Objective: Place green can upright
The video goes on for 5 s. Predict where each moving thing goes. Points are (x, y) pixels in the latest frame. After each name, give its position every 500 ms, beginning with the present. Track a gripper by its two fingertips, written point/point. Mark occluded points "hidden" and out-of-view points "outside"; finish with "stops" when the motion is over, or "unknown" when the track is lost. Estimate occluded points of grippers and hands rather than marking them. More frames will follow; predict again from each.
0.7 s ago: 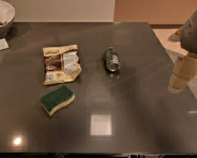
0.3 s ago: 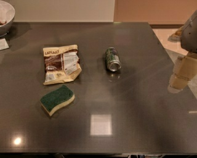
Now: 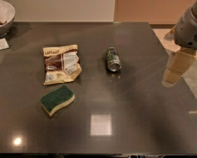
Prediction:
green can: (114, 60) (113, 60) (113, 60) (113, 60) (113, 60) (113, 60) (113, 60) (113, 60) (115, 58) (116, 57) (116, 55)
robot gripper: (167, 85)/(166, 38) (149, 74)/(153, 35) (132, 66)/(144, 36) (116, 61)/(137, 39) (106, 58)/(132, 41) (98, 56)/(128, 43) (95, 58)/(126, 46) (96, 60)/(127, 50) (103, 60)/(124, 52) (107, 58)/(122, 52) (106, 55)/(121, 50)

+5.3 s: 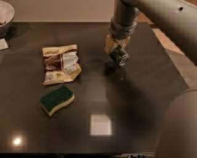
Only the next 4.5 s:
green can: (117, 53) (117, 53) (118, 55) (117, 53) (119, 53) (122, 55) (124, 57) (125, 58) stops
robot gripper: (107, 52)/(121, 48) (108, 54)/(118, 47) (109, 57)/(115, 48) (110, 54)/(115, 46) (112, 55)/(119, 46) (116, 58)/(122, 48) (119, 61)/(126, 50) (120, 61)/(127, 51) stops

